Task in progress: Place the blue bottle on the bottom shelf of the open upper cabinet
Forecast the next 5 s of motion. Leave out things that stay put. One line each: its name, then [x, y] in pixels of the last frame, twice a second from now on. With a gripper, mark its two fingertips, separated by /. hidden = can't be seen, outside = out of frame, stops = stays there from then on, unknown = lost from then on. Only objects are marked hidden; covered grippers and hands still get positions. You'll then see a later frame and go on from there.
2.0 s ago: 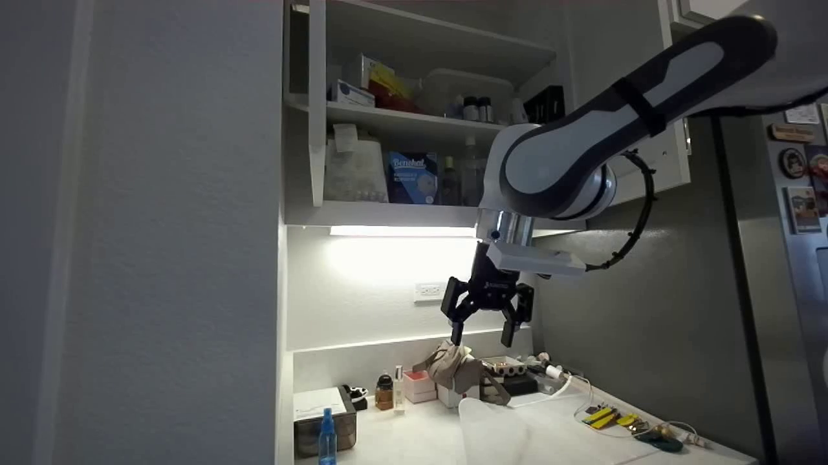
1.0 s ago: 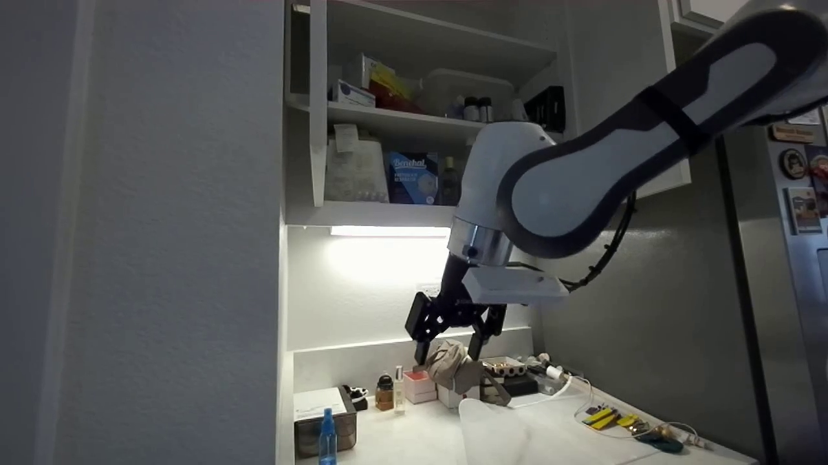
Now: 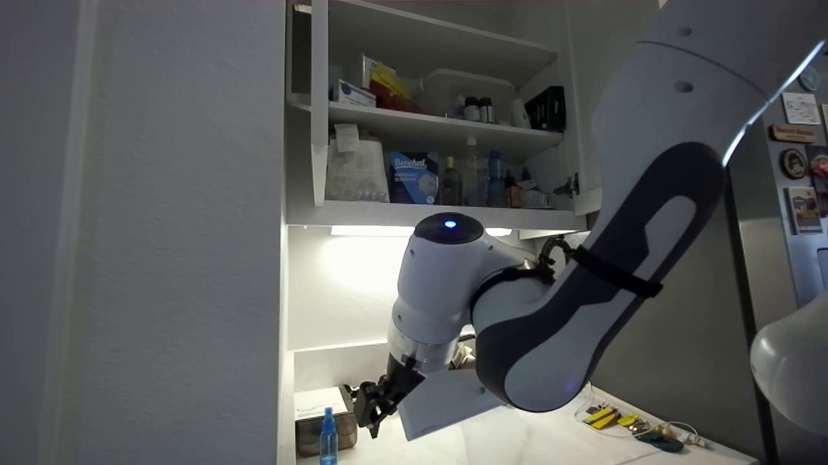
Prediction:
blue bottle: [327, 440] [327, 440] [327, 440] [327, 440] [327, 440] [327, 442] [335, 426] [351, 406] [390, 379] [429, 353] [463, 331]
gripper: [424, 410]/[374, 428] [387, 425]/[337, 439] [369, 447]/[322, 460] [354, 442]/[310, 457] [352, 439]/[310, 454] [336, 441]/[311, 448] [326, 437]/[322, 438] [349, 396]/[345, 397] [381, 368]/[376, 369] [421, 349]/[417, 350] [462, 333]/[458, 333]

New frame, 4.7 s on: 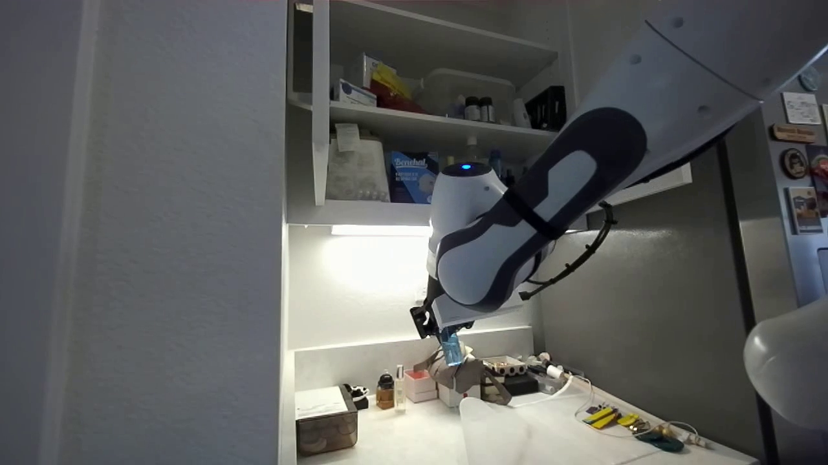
blue bottle: [448, 341] [474, 320] [466, 284] [466, 251] [477, 223] [490, 210] [495, 209] [499, 207] [503, 244] [508, 314] [546, 402]
gripper: [442, 340]/[438, 341] [470, 323]/[467, 323] [459, 291]/[456, 291] [458, 258]/[454, 258] [470, 222]/[467, 222] [493, 212]/[489, 212] [502, 212]/[498, 212] [500, 213]/[497, 213] [503, 195]/[499, 195] [485, 188]/[482, 188] [471, 181]/[468, 181]

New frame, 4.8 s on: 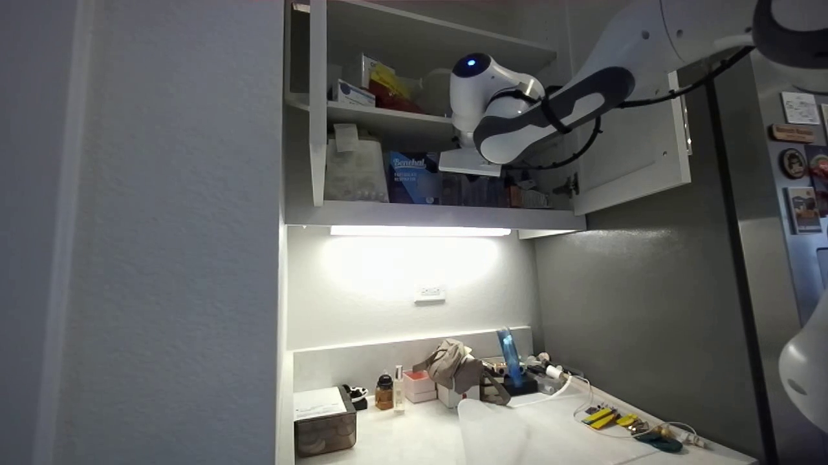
blue bottle: [511, 357] [581, 448] stops
gripper: [474, 180]/[471, 180] [471, 203]/[468, 203] [472, 206]/[469, 206] [486, 213]/[483, 213] [523, 199]/[514, 201] [550, 206]/[521, 215] [560, 235]/[523, 246] [554, 271]/[517, 281] [562, 297]/[530, 309] [564, 298]/[532, 311] [580, 309]/[538, 324]

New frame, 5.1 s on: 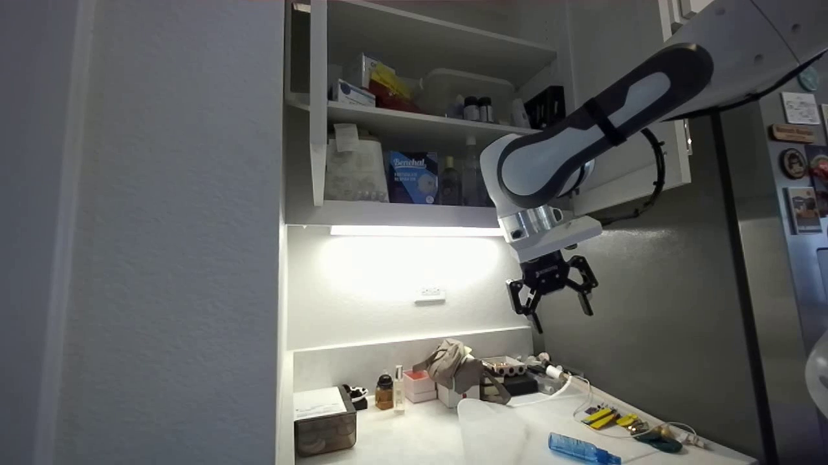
gripper: [585, 315]/[541, 331] [639, 353]/[586, 368] [686, 383]/[628, 391] [660, 396]/[614, 391] [622, 409]/[599, 394] [603, 418]/[600, 397] [595, 427]/[597, 406] [599, 430]/[601, 410] [602, 437]/[605, 415] [581, 451]/[585, 428] [583, 459]/[588, 434]

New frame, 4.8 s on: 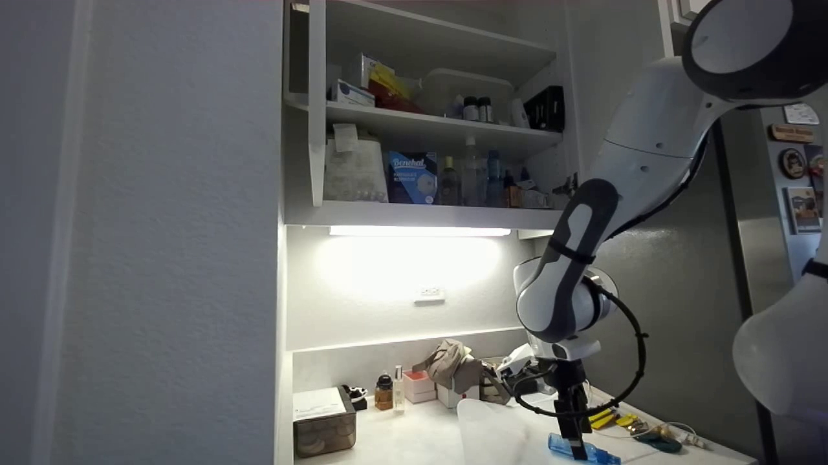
blue bottle: [583, 450] [583, 450] [583, 450] [579, 448] [570, 439] [568, 441] [572, 444] [577, 444] [580, 442] [582, 445] [584, 449]
gripper: [582, 456]/[586, 431] [583, 460]/[590, 435] [587, 463]/[595, 436] outside/[589, 452] [584, 455]/[584, 453] [578, 459]/[578, 443] [580, 458]/[579, 446] [584, 454]/[581, 444] [590, 440]/[583, 432] [593, 436]/[575, 422] [594, 436]/[575, 422]

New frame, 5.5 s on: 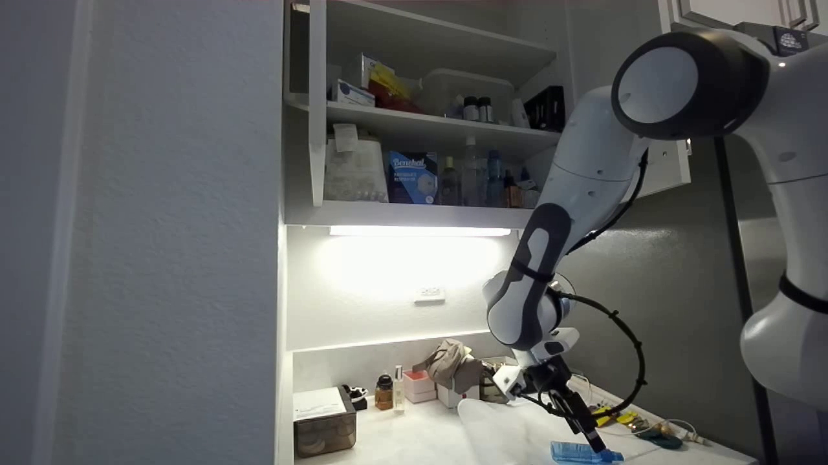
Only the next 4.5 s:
blue bottle: [585, 453] [585, 453] [585, 454] [587, 456] [585, 443] [574, 404] [564, 364] [574, 346] [591, 347] [601, 363]
gripper: [599, 448]/[579, 431] [603, 454]/[581, 436] [603, 460]/[586, 444] [599, 459]/[591, 451] [599, 455]/[590, 447] [587, 398]/[578, 395] [574, 354]/[563, 354] [580, 335]/[570, 335] [602, 336]/[591, 337] [606, 350]/[595, 352]

